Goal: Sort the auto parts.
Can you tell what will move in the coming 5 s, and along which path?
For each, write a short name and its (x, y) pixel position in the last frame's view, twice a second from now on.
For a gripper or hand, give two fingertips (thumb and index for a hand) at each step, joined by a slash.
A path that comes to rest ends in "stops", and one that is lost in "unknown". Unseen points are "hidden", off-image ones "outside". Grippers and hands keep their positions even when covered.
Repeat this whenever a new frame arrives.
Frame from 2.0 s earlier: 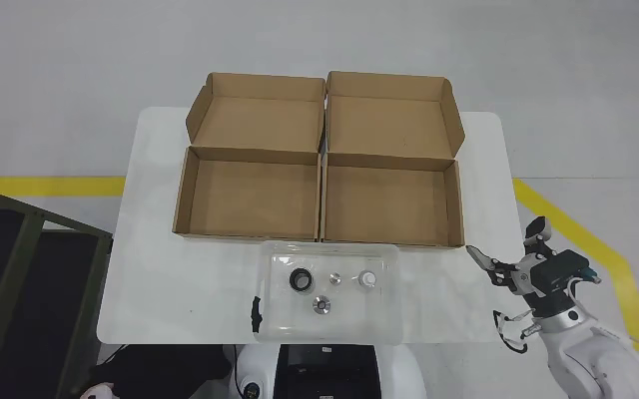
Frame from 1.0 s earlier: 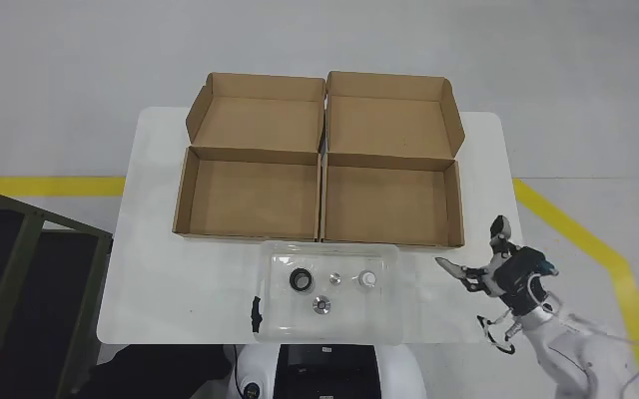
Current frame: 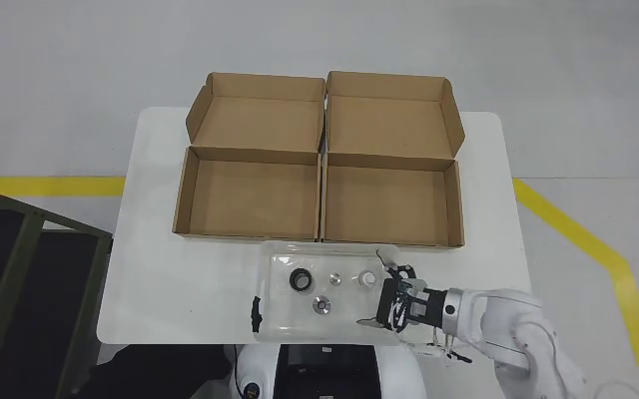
white spray bottle: (366, 279) (366, 279) (366, 279) (366, 282) (379, 255) (392, 228) (404, 201) (383, 215) (370, 211) (356, 207) (351, 203)
robot's right gripper: (359, 325)/(376, 254) (355, 317)/(368, 257) (357, 293)/(363, 268) (353, 291)/(357, 271) (356, 267)/(364, 243) (371, 237)/(382, 208) (404, 217)/(419, 182) (377, 231)/(392, 197) (340, 245)/(352, 219) (336, 219)/(346, 201) (342, 208)/(352, 193)

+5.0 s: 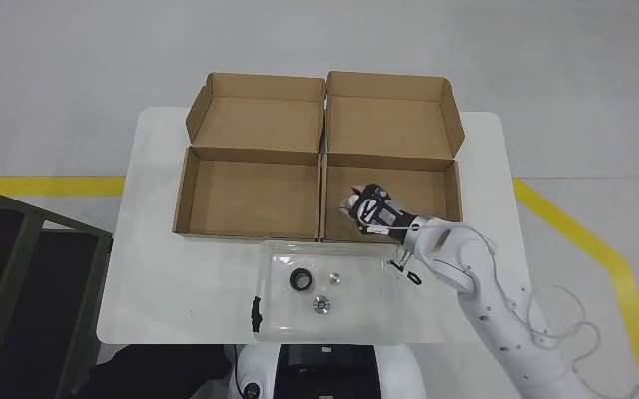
robot's right gripper: (342, 208)/(352, 193) (338, 204)/(348, 190) (330, 214)/(360, 172) (322, 250)/(357, 184) (310, 310)/(336, 232) (324, 328)/(344, 256) (334, 307)/(349, 256) (333, 294)/(344, 259) (328, 291)/(337, 263) (329, 282)/(331, 273) (325, 276)/(328, 267)

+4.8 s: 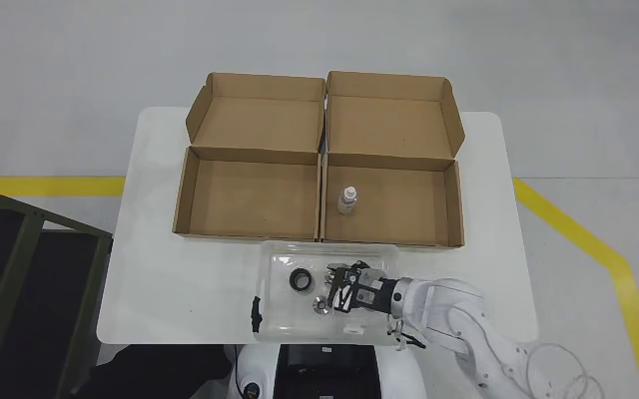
small silver-capped bottle: (332, 276) (329, 261) (329, 225) (385, 182) (378, 187) (371, 192) (364, 200) (371, 207) stops
robot's right gripper: (326, 280)/(329, 271) (322, 265)/(326, 255) (327, 233)/(334, 220) (385, 191)/(396, 176) (413, 178)/(425, 163) (377, 192)/(386, 178) (363, 205)/(370, 195) (373, 215)/(378, 207) (370, 213)/(375, 206) (372, 209)/(377, 203) (367, 210)/(372, 204)

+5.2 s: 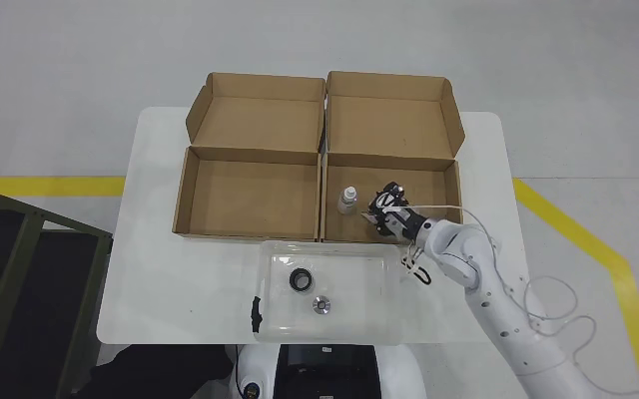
silver metal bushing: (321, 304) (321, 304) (321, 304) (321, 304) (321, 304) (321, 304) (321, 304) (321, 304) hidden (321, 295) (322, 273)
robot's right gripper: (361, 216)/(378, 196) (360, 211)/(390, 176) (351, 244)/(381, 195) (326, 294)/(348, 237) (312, 326)/(325, 270) (319, 322)/(331, 273) (321, 323)/(330, 279) (317, 321)/(325, 283) (315, 314)/(319, 294) (316, 308)/(320, 287) (316, 282)/(323, 259)

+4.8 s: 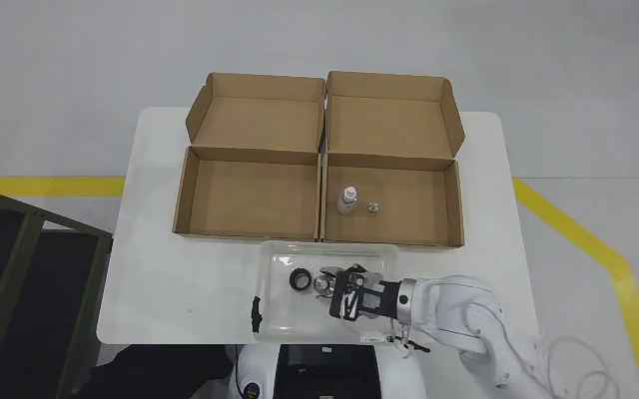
silver metal bushing: (323, 284) (321, 257) (323, 227) (346, 188) (335, 195) (317, 212) (302, 221) (288, 224) (275, 218) (267, 210) hidden
robot's right gripper: (318, 295)/(322, 273) (311, 266)/(320, 241) (307, 241)/(321, 211) (328, 199)/(348, 167) (329, 206)/(347, 174) (300, 222)/(313, 195) (285, 230)/(296, 208) (279, 231)/(288, 211) (265, 226)/(273, 206) (257, 218)/(264, 199) (252, 214)/(258, 197)

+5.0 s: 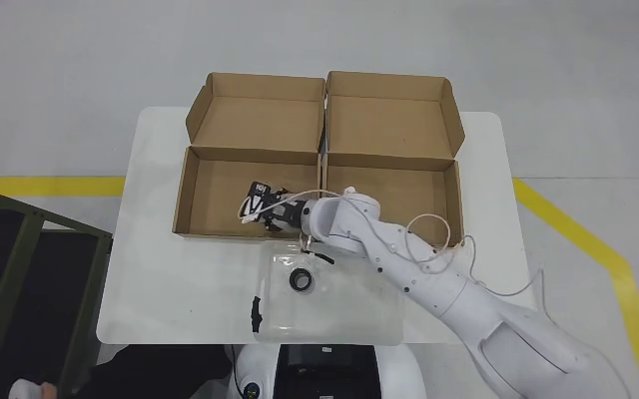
human hand: (47, 384)/(25, 393) (61, 381)/(37, 391) (53, 391)/(30, 397) outside outside outside outside outside outside outside outside
robot's right gripper: (252, 214)/(258, 197) (257, 210)/(263, 193) (251, 223)/(270, 178) (245, 242)/(269, 171) (278, 293)/(292, 216) (297, 324)/(306, 250) (304, 328)/(310, 258) (301, 313)/(307, 256) (298, 302)/(304, 257) (295, 299)/(300, 260) (291, 298)/(294, 268)

